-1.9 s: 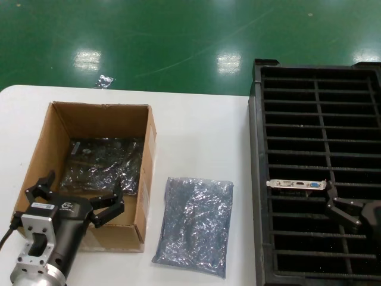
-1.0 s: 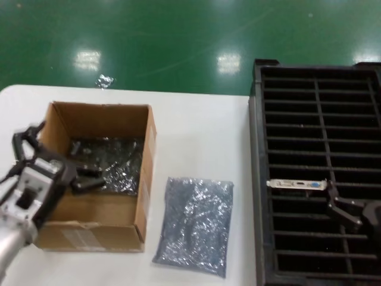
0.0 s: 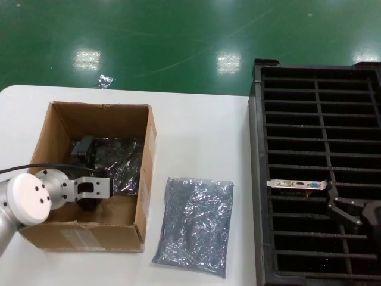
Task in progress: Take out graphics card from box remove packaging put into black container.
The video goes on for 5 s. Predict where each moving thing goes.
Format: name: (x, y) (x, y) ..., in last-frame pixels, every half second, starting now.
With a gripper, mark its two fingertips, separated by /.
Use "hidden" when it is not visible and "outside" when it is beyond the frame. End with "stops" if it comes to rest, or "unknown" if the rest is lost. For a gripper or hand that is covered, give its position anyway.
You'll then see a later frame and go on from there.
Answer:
graphics card: (105, 163) (106, 162) (107, 161) (107, 161) (109, 158) (107, 155) (97, 127) (108, 127) (125, 136) (138, 141) (138, 141)
translucent antistatic bag: (104, 166) (105, 164) (106, 163) (106, 163) (107, 160) (106, 156) (104, 127) (116, 128) (133, 140) (146, 144) (146, 144)
robot's left gripper: (102, 144)/(103, 193) (99, 132)/(100, 179) (100, 139)/(100, 181) (97, 147)/(97, 178) (97, 156)/(97, 168) (95, 151)/(95, 156) (84, 116)/(85, 119) (73, 93)/(74, 97) (123, 127)/(123, 131) (130, 130)/(130, 133) (130, 130)/(130, 133)
robot's right gripper: (331, 183)/outside (331, 183)/outside (331, 183)/outside (331, 183)/outside (331, 183)/outside (331, 183)/outside (331, 183)/outside (331, 183)/outside (331, 183)/outside (326, 177)/outside (287, 140)/(353, 132)

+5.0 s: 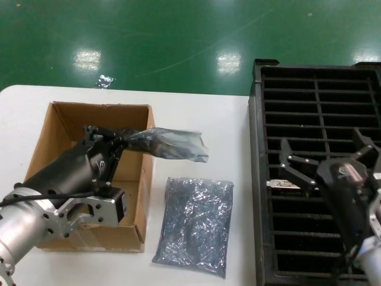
robot's right gripper: (287, 140)/(353, 132) (270, 130)/(328, 118) (248, 144)/(281, 129) (216, 154)/(228, 146) (205, 152)/(208, 149) (186, 156)/(188, 154) (191, 149)/(193, 146) (186, 149)/(188, 147) (174, 154)/(175, 152) (168, 161)/(169, 158) (163, 168)/(165, 163)

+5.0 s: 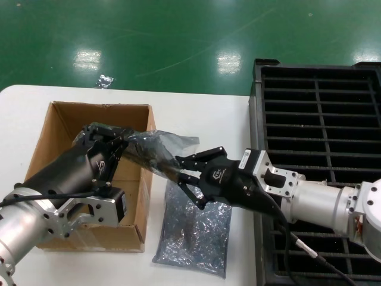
graphics card: (138, 147) (138, 142) (138, 146) (153, 142) (194, 140) (270, 138) (293, 138) (293, 138) (298, 160) (316, 198) (337, 240)
translucent antistatic bag: (142, 149) (142, 147) (141, 148) (146, 140) (150, 133) (154, 130) stops
robot's right gripper: (163, 168)/(165, 163) (159, 158)/(166, 148) (156, 157)/(160, 150) (176, 153)/(180, 146) (214, 146)/(219, 138) (300, 151)/(306, 145) (321, 151)/(327, 145) (318, 151)/(324, 145) (318, 157)/(323, 149) (335, 219)/(336, 210) (350, 240)/(350, 231)

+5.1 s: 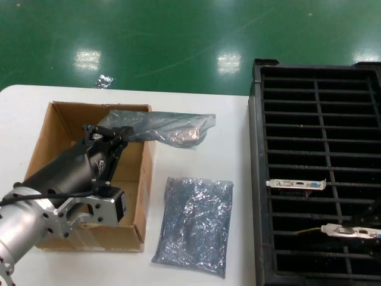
graphics card: (335, 237) (328, 235) (328, 235) (329, 243) (329, 241) (324, 239) (308, 241) (304, 241) stops
translucent antistatic bag: (155, 128) (155, 128) (155, 128) (155, 128) (155, 128) (155, 128) (155, 128) (155, 128) (175, 140) (201, 156) (226, 171)
robot's left gripper: (130, 130)/(130, 133) (130, 130)/(130, 133) (130, 130)/(130, 133) (130, 130)/(130, 133) (130, 130)/(130, 133) (130, 130)/(130, 133) (130, 130)/(130, 133) (130, 130)/(130, 133) (130, 130)/(130, 133) (171, 141)/(171, 144) (213, 173)/(213, 176)
robot's right gripper: (348, 239)/(347, 229) (337, 237)/(337, 228) (339, 241)/(339, 231) (339, 251)/(338, 241) (339, 241)/(339, 232) (333, 240)/(333, 231) (316, 243)/(315, 228) (313, 226)/(318, 192) (316, 176)/(354, 141) (321, 167)/(371, 134) (321, 168)/(373, 134)

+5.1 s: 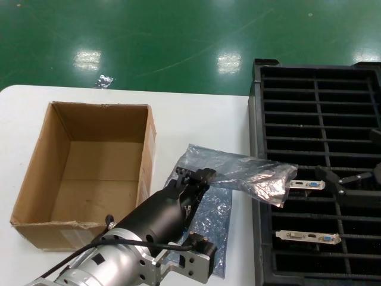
translucent antistatic bag: (232, 175) (220, 176) (215, 183) (219, 179) (205, 192) (200, 202) (199, 206) stops
robot's left gripper: (213, 173)/(213, 176) (207, 173)/(207, 177) (200, 183)/(200, 186) (202, 178)/(201, 185) (183, 153)/(182, 177) (153, 94)/(168, 145) (148, 101)/(177, 158) (130, 109)/(176, 162) (106, 124)/(164, 164) (78, 147)/(141, 170) (55, 173)/(118, 181)
robot's right gripper: (321, 168)/(373, 134) (321, 168)/(373, 134) (321, 168)/(373, 134) (321, 168)/(373, 134) (321, 168)/(373, 134) (320, 167)/(373, 134) (318, 160)/(373, 131) (319, 157)/(378, 133) (323, 159)/outside (329, 169)/outside (334, 182)/outside

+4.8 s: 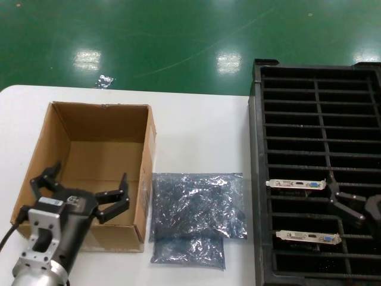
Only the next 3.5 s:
robot's left gripper: (61, 165)/(125, 177) (54, 174)/(118, 181) stops

